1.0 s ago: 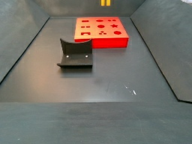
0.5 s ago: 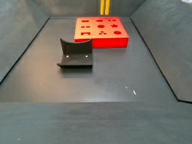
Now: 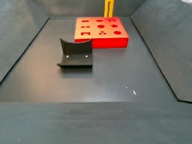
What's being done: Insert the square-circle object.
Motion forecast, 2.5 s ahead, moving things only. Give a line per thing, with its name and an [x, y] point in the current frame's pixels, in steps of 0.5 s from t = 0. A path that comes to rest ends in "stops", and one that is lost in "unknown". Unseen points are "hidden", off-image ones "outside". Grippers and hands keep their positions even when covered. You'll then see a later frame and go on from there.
yellow two-pronged square-circle peg: [109, 8] [111, 9] [112, 9] [113, 10] stops

